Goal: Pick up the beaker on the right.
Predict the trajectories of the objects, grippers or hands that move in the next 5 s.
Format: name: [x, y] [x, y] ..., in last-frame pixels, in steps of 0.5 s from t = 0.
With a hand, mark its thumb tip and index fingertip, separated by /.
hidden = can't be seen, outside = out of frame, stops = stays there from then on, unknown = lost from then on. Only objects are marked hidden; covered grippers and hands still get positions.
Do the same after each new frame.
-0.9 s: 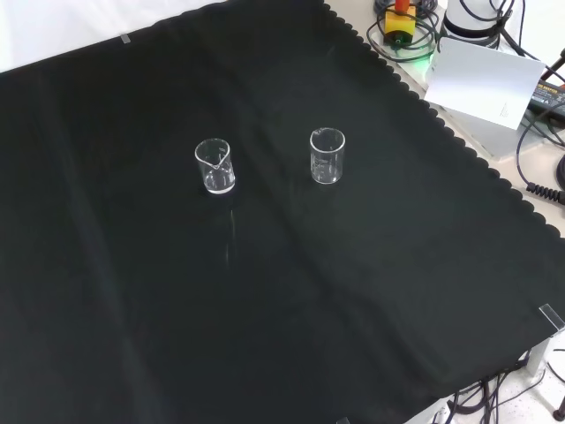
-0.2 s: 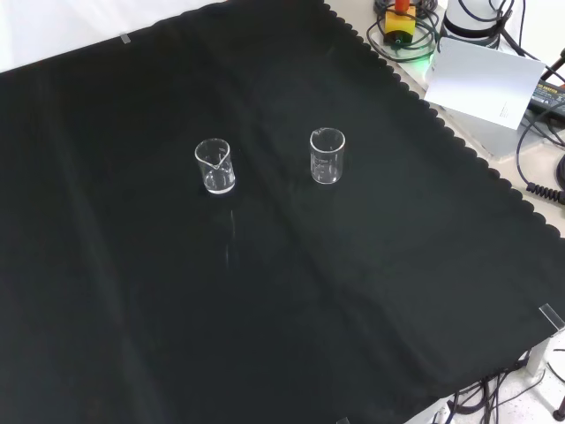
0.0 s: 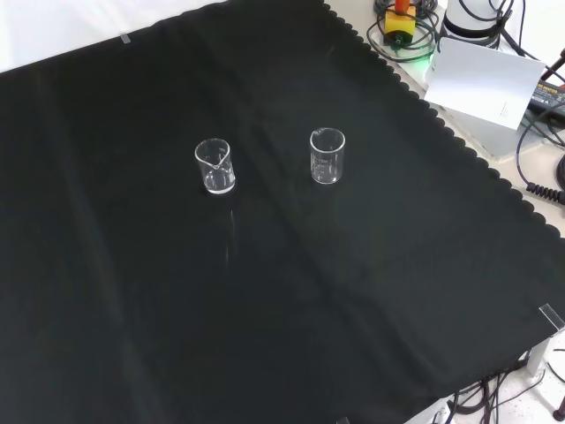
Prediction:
white and black robot hand: outside outside outside outside [255, 52]/[195, 44] [243, 50]/[185, 39] [241, 84]/[185, 81] [245, 122]/[190, 125] [245, 136]/[185, 143] [241, 147]/[181, 158] [244, 153]/[191, 167]

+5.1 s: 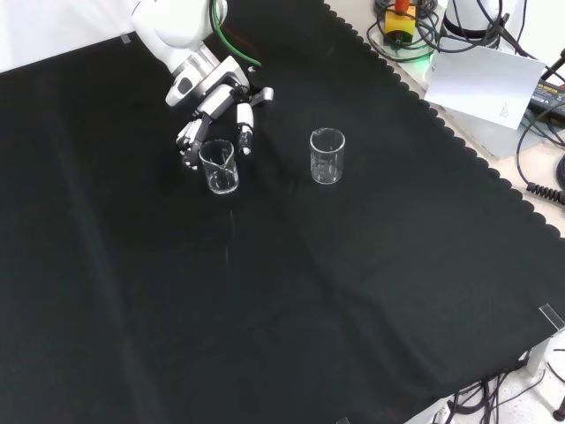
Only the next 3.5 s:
white and black robot hand: [245, 154]/[193, 169] [242, 155]/[188, 168] [242, 161]/[187, 173] [245, 165]/[189, 179] [244, 166]/[191, 181] [245, 169]/[188, 184] [241, 170]/[200, 185] [245, 159]/[203, 169]

